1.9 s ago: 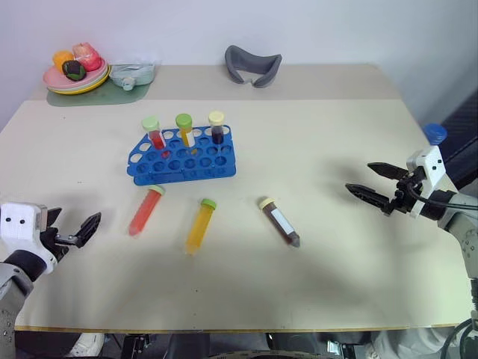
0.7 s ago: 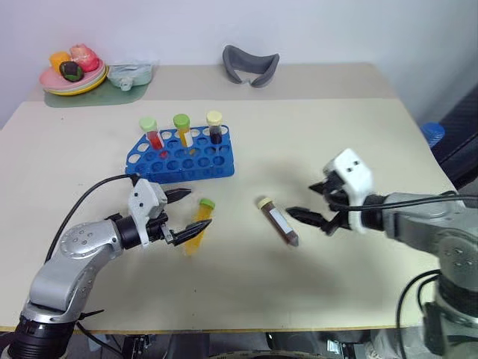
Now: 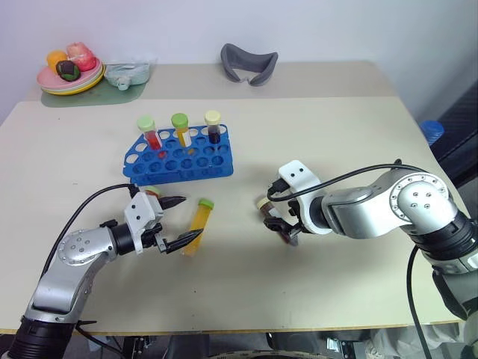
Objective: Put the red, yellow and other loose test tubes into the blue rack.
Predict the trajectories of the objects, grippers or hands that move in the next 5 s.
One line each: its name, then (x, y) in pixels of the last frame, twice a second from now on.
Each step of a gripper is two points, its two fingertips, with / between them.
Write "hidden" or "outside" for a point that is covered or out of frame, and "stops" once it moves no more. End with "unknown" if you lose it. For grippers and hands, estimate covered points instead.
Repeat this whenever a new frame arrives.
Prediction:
dark brown test tube with cream cap: (279, 222) (279, 222) (288, 217) (278, 203) (249, 163) (217, 138) (209, 135) (208, 138) (211, 144) (214, 150) (214, 150)
left gripper: (187, 198)/(204, 229) (185, 196)/(203, 226) (187, 188)/(206, 218) (184, 186)/(205, 215) (162, 178)/(188, 200) (143, 169)/(174, 183) (147, 172)/(178, 185) (154, 177)/(184, 190) (158, 177)/(187, 192) (161, 177)/(190, 194) (171, 187)/(198, 205)
right gripper: (264, 222)/(287, 202) (266, 222)/(291, 206) (276, 215)/(290, 208) (266, 202)/(280, 194) (234, 159)/(251, 151) (203, 133)/(222, 125) (195, 130)/(214, 123) (195, 132)/(215, 122) (203, 131)/(228, 114) (211, 130)/(240, 105) (253, 187)/(267, 154)

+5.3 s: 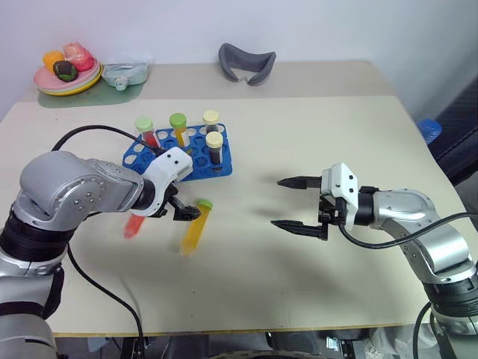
yellow test tube with green cap: (199, 227) (197, 225) (187, 216) (177, 209) (178, 209) (175, 207) (167, 207) (166, 160) (170, 136) (178, 140) (186, 144)
left gripper: (175, 196)/(201, 214) (186, 210)/(209, 222) (182, 210)/(197, 218) (173, 204)/(186, 214) (175, 202)/(187, 213) (173, 199)/(186, 209) (166, 196)/(180, 208) (159, 150)/(180, 157) (159, 128)/(182, 129) (168, 134)/(189, 133) (177, 138)/(196, 136)
right gripper: (270, 221)/(276, 182) (266, 227)/(273, 187) (263, 227)/(271, 188) (261, 228)/(269, 188) (259, 229)/(268, 189) (259, 230)/(268, 190) (258, 231)/(266, 191) (255, 231)/(264, 190) (251, 229)/(261, 189) stops

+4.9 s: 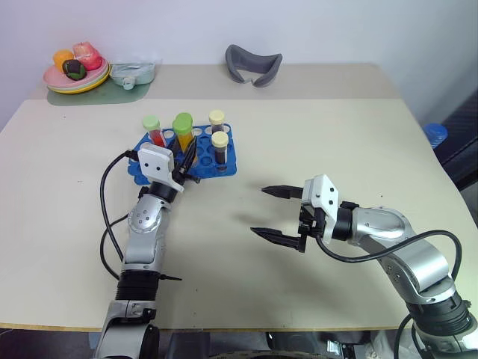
yellow test tube with green cap: (186, 144) (186, 146) (186, 149) (187, 156) stops
red test tube with pale green cap: hidden hidden hidden hidden (146, 211) (144, 210) (141, 209) (140, 209) (105, 199) (115, 163) (147, 138)
left gripper: (177, 138)/(196, 136) (177, 140)/(196, 139) (177, 143)/(196, 144) (153, 134)/(188, 145) (107, 132)/(146, 146) (118, 177)/(150, 192) (130, 190)/(159, 204) (134, 195)/(158, 206) (101, 186)/(117, 194) (107, 150)/(127, 155) (136, 127)/(157, 128)
right gripper: (249, 228)/(261, 189) (249, 229)/(260, 190) (249, 230)/(259, 191) (249, 230)/(259, 191) (250, 231)/(259, 191) (247, 234)/(255, 194) (242, 236)/(250, 196) (241, 238)/(249, 197) (241, 239)/(249, 198) (239, 237)/(247, 196) (237, 235)/(245, 194)

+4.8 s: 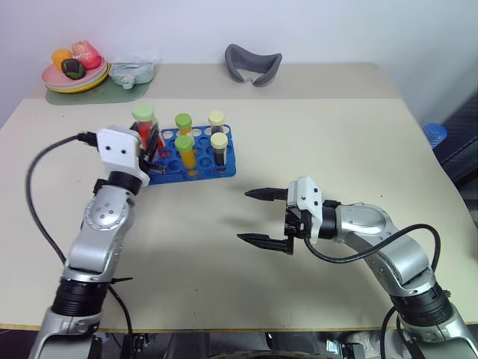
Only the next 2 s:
red test tube with pale green cap: (147, 135) (148, 144) (154, 148) (154, 153) (154, 157)
left gripper: (137, 122)/(158, 123) (136, 135)/(155, 137) (142, 141)/(163, 143) (117, 145)/(149, 149) (92, 149)/(135, 154)
right gripper: (237, 235)/(244, 194) (238, 234)/(246, 194) (238, 229)/(248, 189) (250, 221)/(263, 184) (263, 213)/(277, 180)

